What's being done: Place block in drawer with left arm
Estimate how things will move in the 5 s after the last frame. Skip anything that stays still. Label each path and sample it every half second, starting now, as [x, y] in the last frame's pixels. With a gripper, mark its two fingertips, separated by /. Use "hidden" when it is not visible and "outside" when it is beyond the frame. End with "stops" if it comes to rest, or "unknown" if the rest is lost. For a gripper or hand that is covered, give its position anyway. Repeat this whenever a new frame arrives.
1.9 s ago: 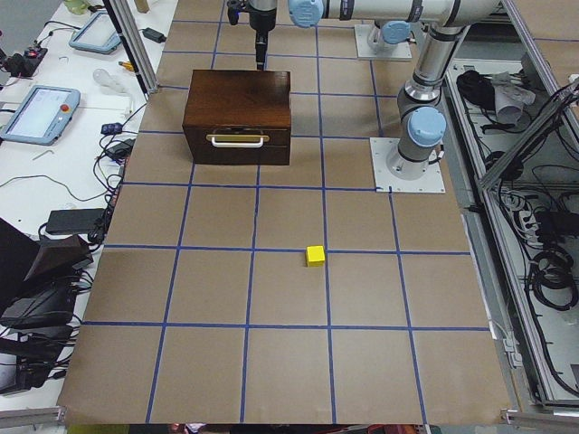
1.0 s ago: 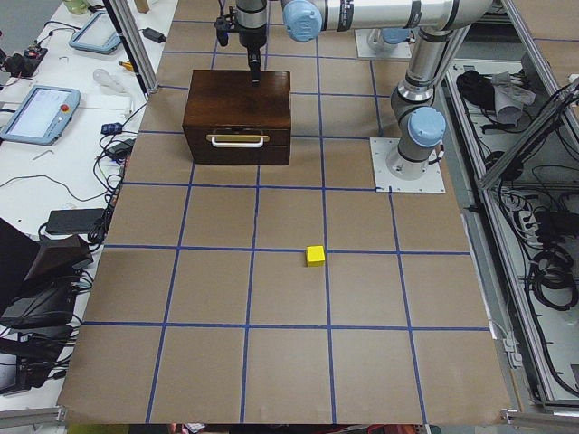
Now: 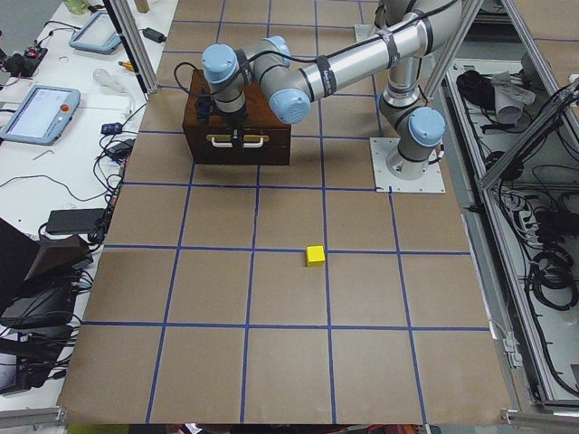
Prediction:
wooden drawer with white handle: [237, 137] [237, 137] [237, 137] [237, 137] [237, 137] [237, 137] [237, 141] [237, 145] [237, 149] [237, 153] [237, 155]
robot's left gripper: [242, 149]/[242, 125] [240, 164]/[241, 140] [241, 166]/[242, 142] [241, 166]/[242, 142] [242, 168]/[242, 143] [242, 170]/[243, 146] [242, 174]/[243, 150] [244, 186]/[245, 162] [246, 195]/[246, 170] [248, 200]/[247, 175] [249, 203]/[248, 178]

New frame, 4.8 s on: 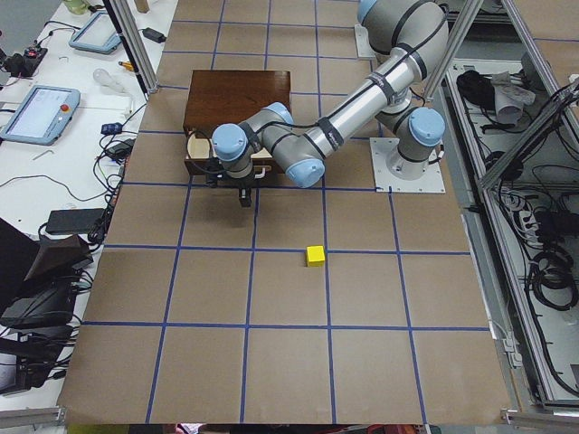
robot's left gripper: [249, 202]/[248, 177] [248, 203]/[247, 177] [247, 201]/[246, 176] [251, 192]/[252, 165] [268, 213]/[281, 187] [285, 237]/[308, 220] [296, 250]/[321, 241] [304, 254]/[331, 248] [304, 256]/[331, 251] stops

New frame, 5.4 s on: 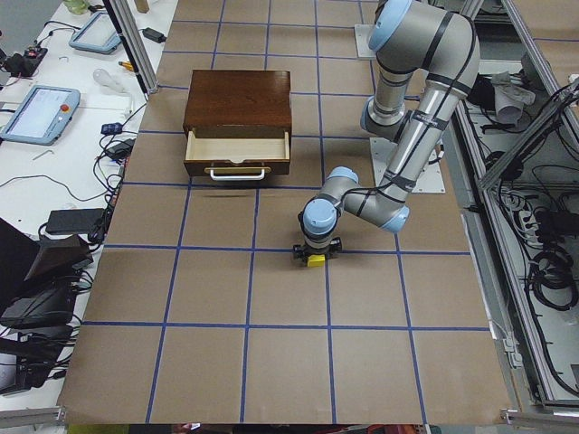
yellow block: [316, 257] [317, 257] [318, 258] [317, 257] [303, 237] [276, 200] [249, 162] [242, 149] [236, 139] [236, 143] [239, 146]
robot's left gripper: [303, 259]/[329, 255] [307, 260]/[326, 257] [309, 261]/[325, 258] [309, 260]/[324, 258] [302, 253]/[318, 250] [275, 218]/[292, 216] [242, 166]/[260, 167] [232, 137]/[250, 138] [230, 140]/[246, 139] [231, 149]/[246, 149] [233, 152]/[249, 152]

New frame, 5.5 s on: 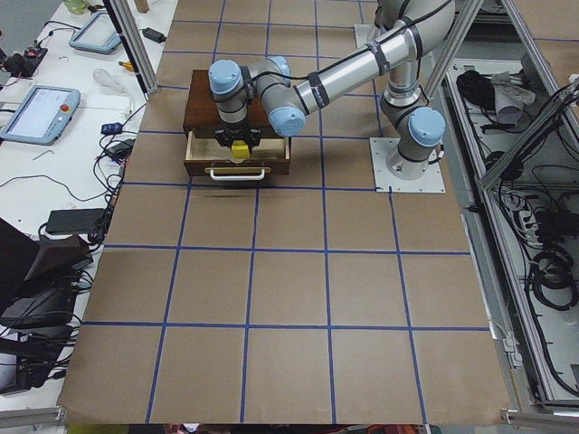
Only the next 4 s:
robot's left gripper: [235, 152]/[250, 152] [232, 151]/[253, 151] [234, 139]/[257, 139] [241, 104]/[264, 97] [249, 85]/[268, 75] [258, 74]/[270, 61] [265, 62]/[271, 47] [270, 60]/[271, 44] [271, 63]/[271, 45]

